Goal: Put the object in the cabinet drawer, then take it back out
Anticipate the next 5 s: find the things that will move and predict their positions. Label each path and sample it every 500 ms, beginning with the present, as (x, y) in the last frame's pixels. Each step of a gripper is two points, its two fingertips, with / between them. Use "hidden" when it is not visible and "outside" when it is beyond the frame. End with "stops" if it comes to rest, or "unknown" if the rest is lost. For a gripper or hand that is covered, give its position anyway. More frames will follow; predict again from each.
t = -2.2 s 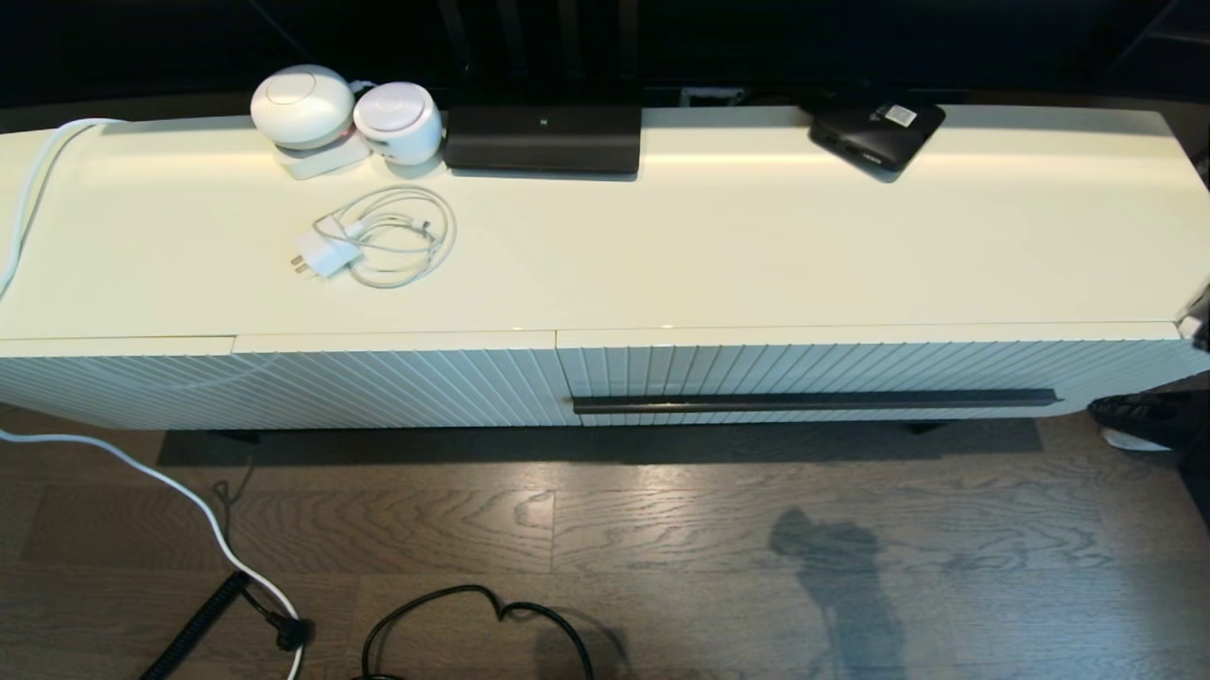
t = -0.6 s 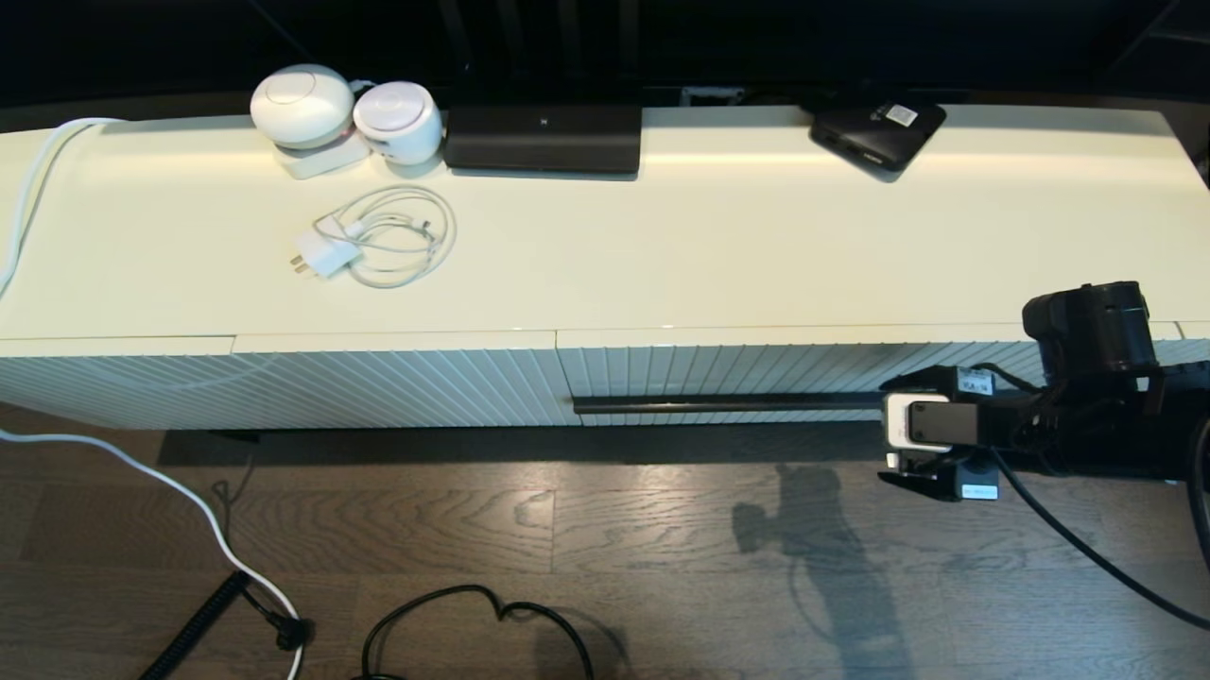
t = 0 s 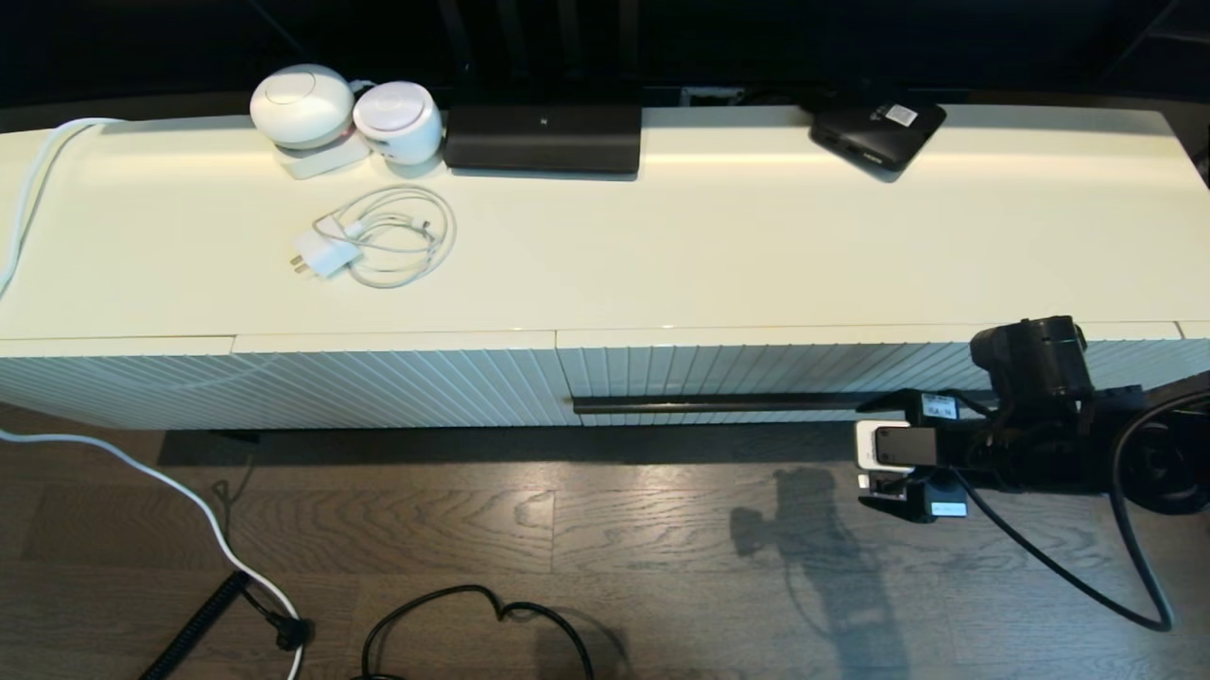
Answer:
robot's right gripper: (861, 500)/(859, 412) (847, 495)/(845, 409) (850, 477)/(851, 392) (853, 491)/(852, 405) (854, 510)/(850, 422) (859, 529)/(853, 439) (866, 501)/(856, 410) (864, 497)/(853, 409) (857, 494)/(847, 408) (874, 503)/(862, 413) (888, 494)/(877, 402)

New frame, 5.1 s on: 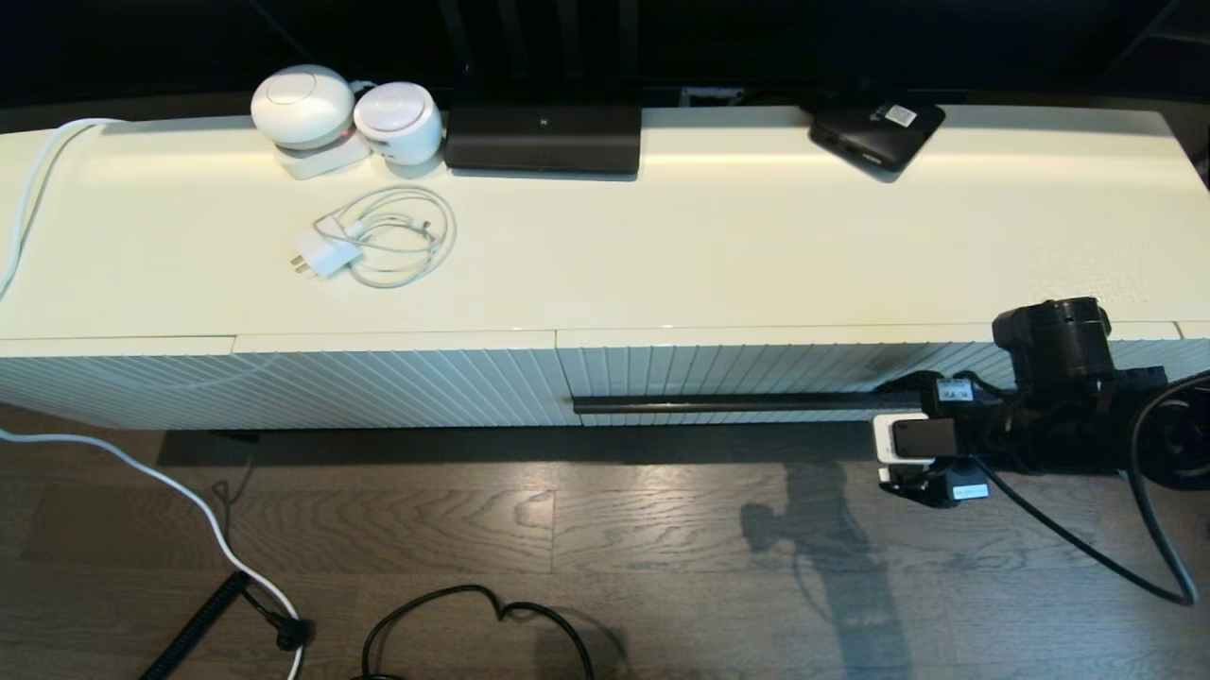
cream cabinet drawer: (856, 366) (856, 366) (856, 366) (856, 366) (856, 366) (856, 366) (856, 366) (858, 372) (863, 384) stops
robot's right gripper: (883, 489)/(874, 398) (871, 497)/(861, 408) (858, 491)/(850, 404) (872, 495)/(862, 403) (860, 476)/(854, 389) (858, 488)/(851, 402) (856, 497)/(848, 411) (860, 520)/(849, 431) (874, 547)/(859, 453) (890, 578)/(872, 478) (914, 602)/(894, 492)

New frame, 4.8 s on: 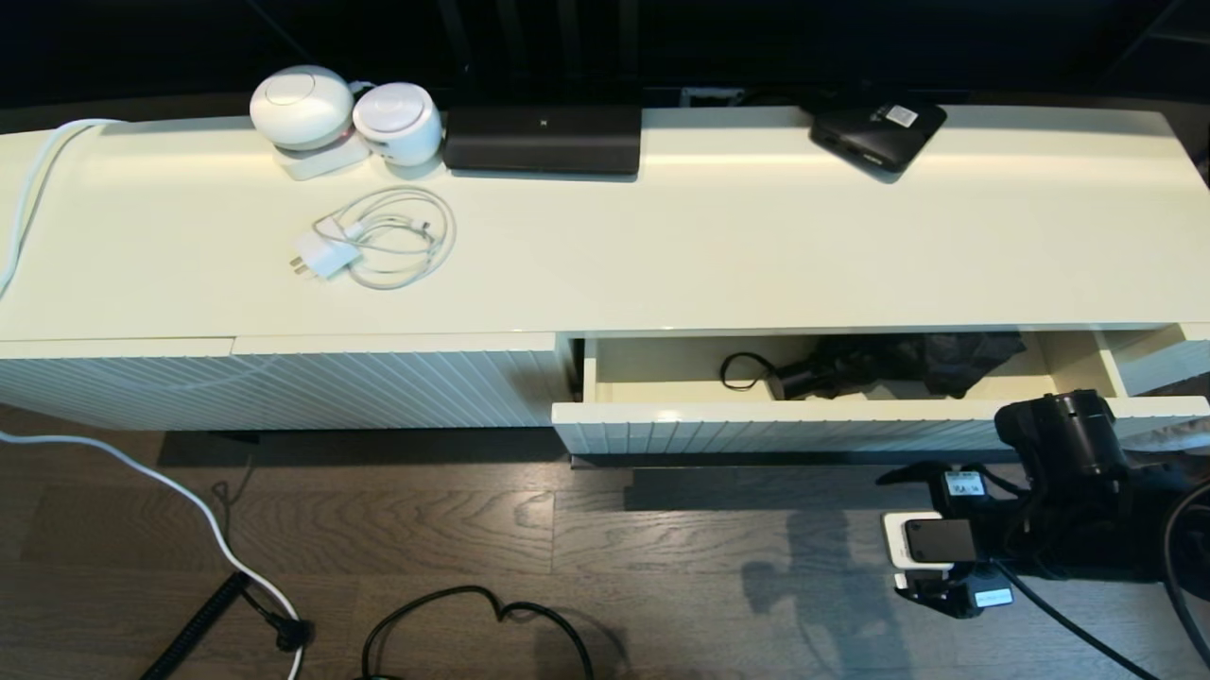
cream cabinet drawer: (866, 393) (866, 393) (866, 393) (866, 393) (866, 393) (866, 393) (866, 393) (866, 394) (866, 399) (867, 411) (869, 433)
black folded umbrella: (907, 353) (907, 353) (907, 353) (907, 353) (907, 353) (907, 353) (907, 353) (908, 356) (909, 363) (915, 382) (925, 411)
robot's right gripper: (900, 599)/(880, 493) (964, 605)/(945, 497) (1076, 561)/(1075, 557) (1128, 511)/(1128, 508) (1035, 419)/(1035, 416) (956, 384)/(957, 382) (924, 389)/(924, 387) (906, 386)/(906, 383) (906, 402)/(906, 400) (915, 454)/(915, 452) (932, 511)/(932, 509)

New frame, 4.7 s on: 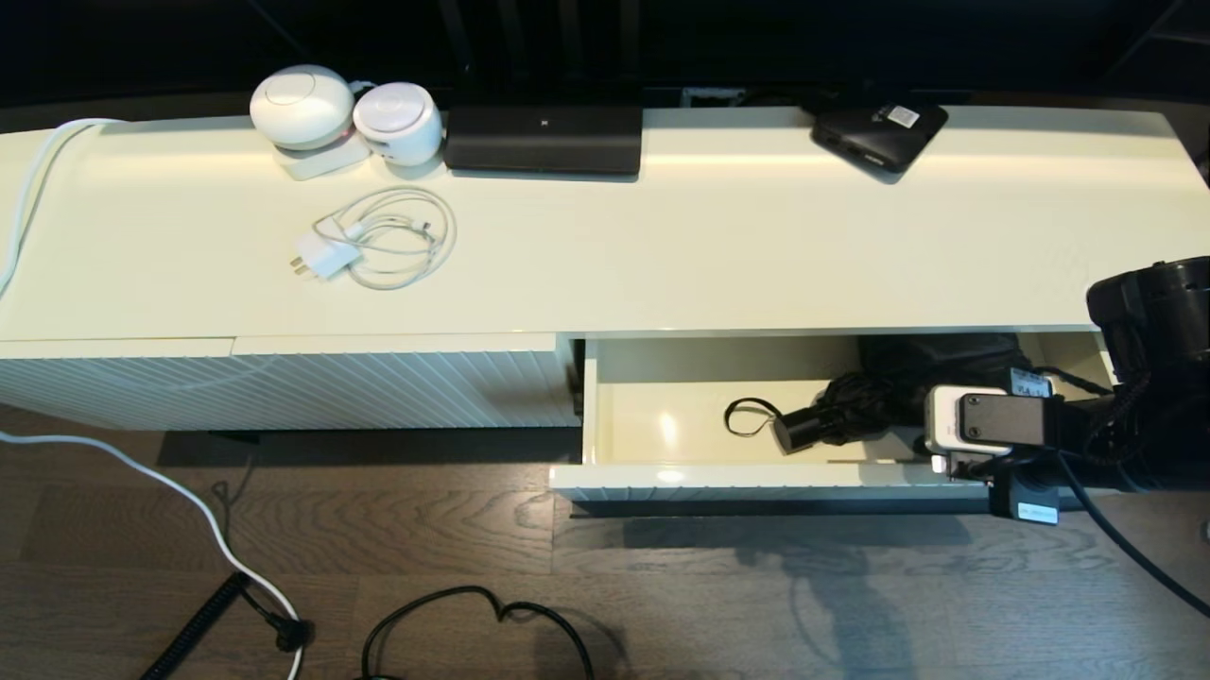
cream cabinet drawer: (868, 417) (870, 440) (870, 446) stops
black folded umbrella: (919, 391) (928, 421) (931, 430) (935, 437) stops
robot's right gripper: (919, 472)/(919, 470) (938, 522)/(938, 519) (955, 562)/(955, 559) (971, 556)/(971, 553) (1015, 462)/(1016, 459) (1102, 461)/(1104, 459) (1065, 484)/(1068, 485) (1020, 474)/(1071, 501) (998, 426)/(1082, 498) (960, 410)/(1032, 501) (954, 401)/(1018, 492)

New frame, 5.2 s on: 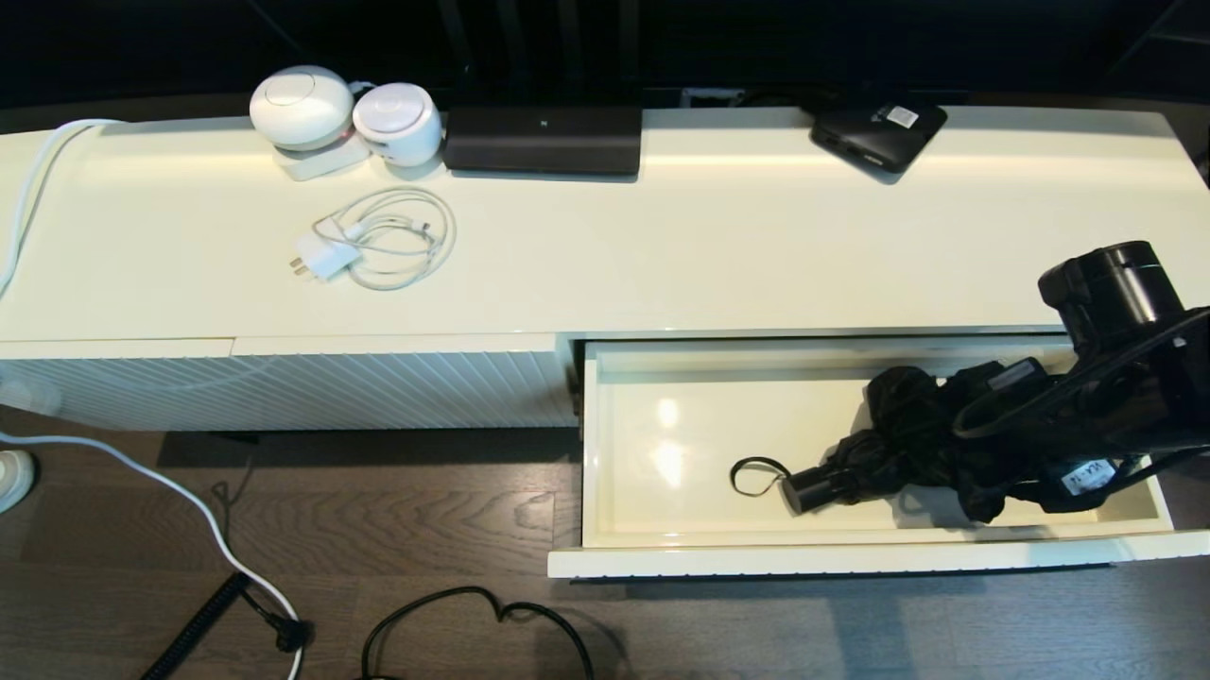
black folded umbrella: (938, 444) (934, 446) (934, 453) (936, 462) (944, 464) (961, 458) (982, 448) (1003, 438) (1034, 408) (1065, 365) (1072, 307)
robot's right gripper: (944, 405)/(1006, 494) (932, 416)/(991, 504) (942, 444)/(974, 492) (953, 458)/(968, 480) (968, 459)/(979, 477) (984, 443)/(994, 460) (1002, 434)/(1011, 449) (1031, 431)/(1041, 447) (1062, 406)/(1071, 421) (1119, 360)/(1127, 377) (1130, 292)/(1136, 308)

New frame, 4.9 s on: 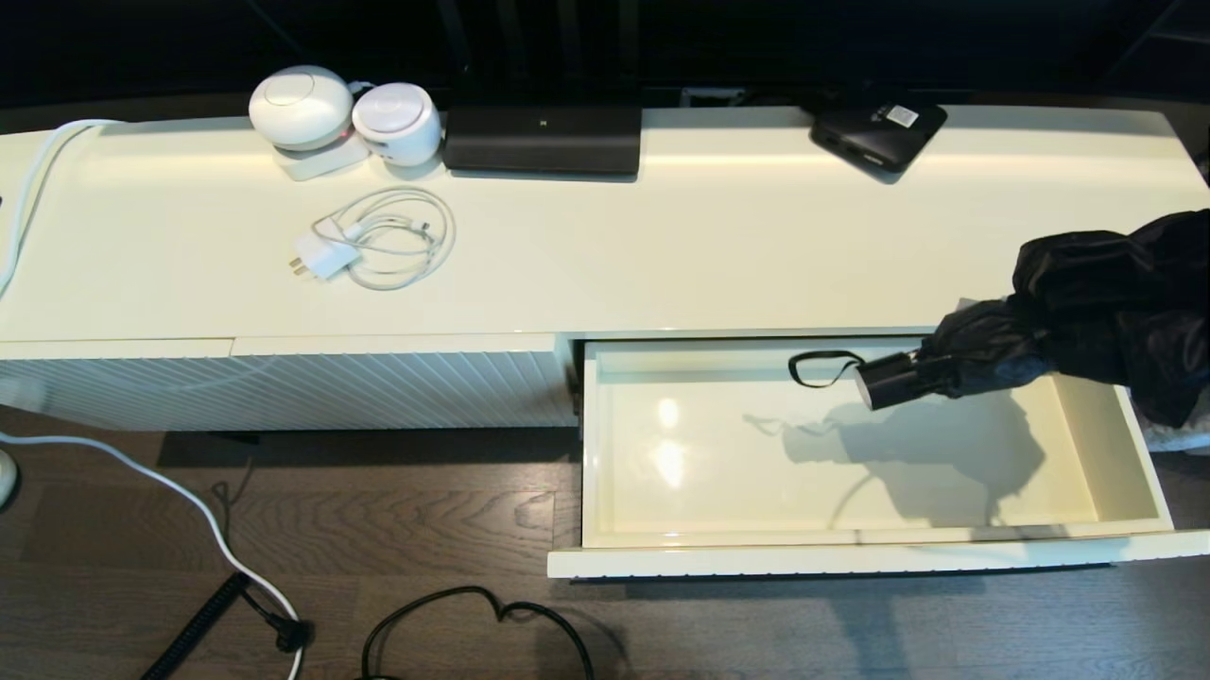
black folded umbrella: (1074, 325) (1065, 259) (1043, 244) (1020, 232) (1010, 227) stops
robot's right gripper: (1131, 313)/(1138, 329) (1125, 247)/(1130, 262) (1070, 228)/(1073, 240) (1052, 207)/(1062, 236) (1077, 145)/(1102, 231) (1134, 188)/outside outside outside outside outside outside

